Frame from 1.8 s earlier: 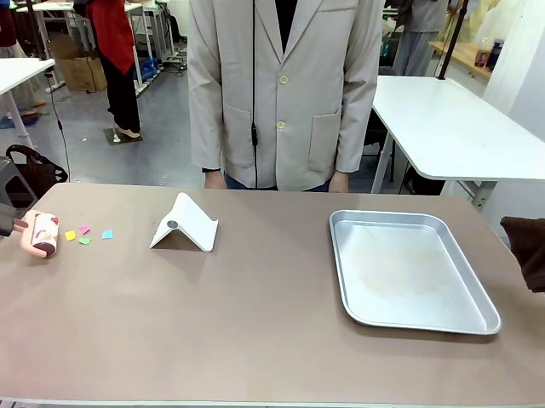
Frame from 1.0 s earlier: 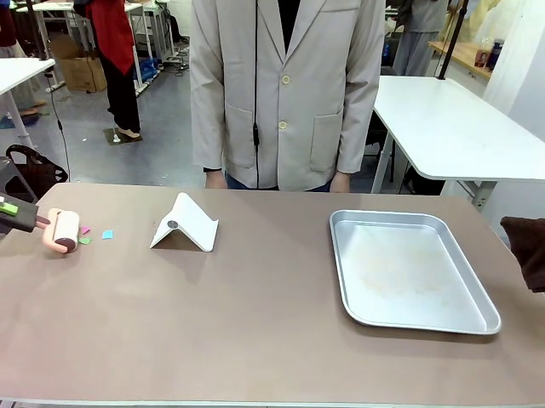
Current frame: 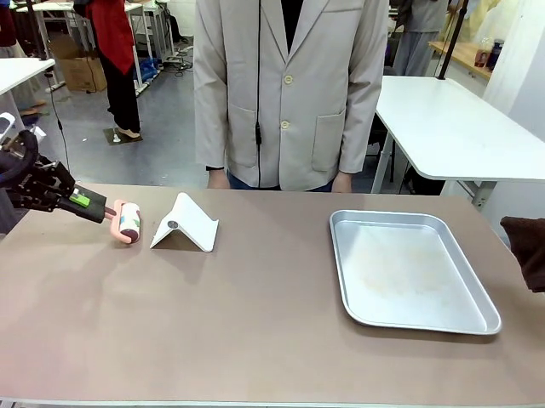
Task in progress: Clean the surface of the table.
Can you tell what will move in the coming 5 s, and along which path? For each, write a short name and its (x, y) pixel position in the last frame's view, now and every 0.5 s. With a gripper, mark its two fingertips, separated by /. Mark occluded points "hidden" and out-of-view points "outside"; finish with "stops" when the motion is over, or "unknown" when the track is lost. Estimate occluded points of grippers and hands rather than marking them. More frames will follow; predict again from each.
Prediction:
pink lint roller with black handle: (106, 215) (72, 195) (37, 175) (11, 200) (3, 219) (3, 218) (3, 218) (76, 204) (149, 189) (191, 184) (186, 192)
brown cloth: (530, 252) (530, 252) (530, 252) (530, 252) (530, 252) (530, 252) (530, 252) (453, 244) (376, 235) (325, 230) (315, 230)
pink paper scrap: (137, 212) (107, 189) (77, 166) (45, 187) (32, 205) (32, 204) (32, 204) (111, 196) (189, 188) (233, 186) (226, 195)
green paper scrap: (136, 223) (104, 201) (72, 180) (38, 202) (24, 221) (24, 220) (25, 220) (105, 212) (185, 203) (231, 201) (224, 210)
blue paper scrap: (122, 219) hidden hidden hidden hidden hidden hidden hidden hidden (212, 193) (207, 201)
robot's left gripper: (86, 206)/(81, 211) (81, 191)/(76, 197) (3, 144)/(4, 154) outside outside outside outside (25, 154)/(26, 164) (125, 142)/(122, 151) (186, 185)/(180, 192) (186, 186)/(180, 192)
robot's right gripper: outside outside outside outside outside outside outside (478, 201)/(479, 196) (360, 202)/(359, 197) (323, 224)/(323, 220) (331, 226)/(330, 221)

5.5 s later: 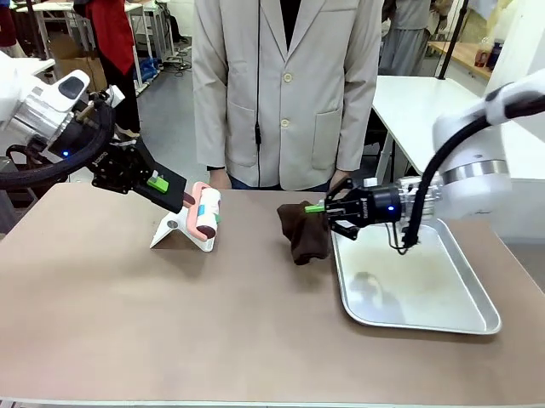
pink lint roller with black handle: (182, 201) (186, 206) (191, 214) stops
brown cloth: (305, 231) (284, 247) (288, 252) (288, 254) (287, 255) stops
pink paper scrap: (219, 204) (221, 209) (222, 220) hidden hidden hidden hidden hidden hidden hidden hidden
green paper scrap: (217, 218) (218, 224) (220, 234) hidden hidden hidden hidden hidden hidden hidden hidden
blue paper scrap: (201, 210) (204, 214) (206, 224) stops
robot's left gripper: (168, 190)/(161, 195) (175, 195)/(168, 198) (181, 202)/(174, 205) (183, 199)/(176, 202) (182, 203)/(175, 206) (190, 196)/(165, 207) (182, 199)/(158, 208) (172, 185)/(140, 200) (153, 166)/(122, 186) (96, 166)/(73, 195) (45, 199)/(42, 231)
robot's right gripper: (309, 217)/(308, 212) (283, 232)/(282, 228) (290, 241)/(289, 237) (291, 246)/(289, 242) (290, 247)/(288, 243) (295, 257)/(284, 233) (298, 261)/(283, 228) (298, 260)/(282, 225) (304, 255)/(285, 222) (348, 251)/(321, 221) (420, 255)/(413, 210)

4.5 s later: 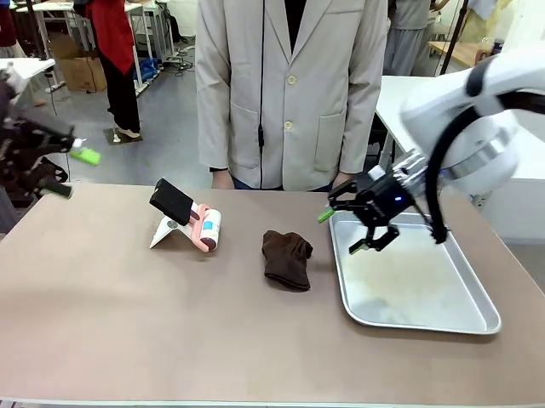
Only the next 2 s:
robot's left gripper: (96, 166)/(73, 195) (45, 199)/(42, 231) (67, 190)/(77, 222) (64, 194)/(72, 225) (65, 194)/(73, 225)
robot's right gripper: (348, 251)/(321, 221) (420, 255)/(413, 210) (464, 249)/(479, 201) (453, 250)/(465, 203) (455, 250)/(467, 202)

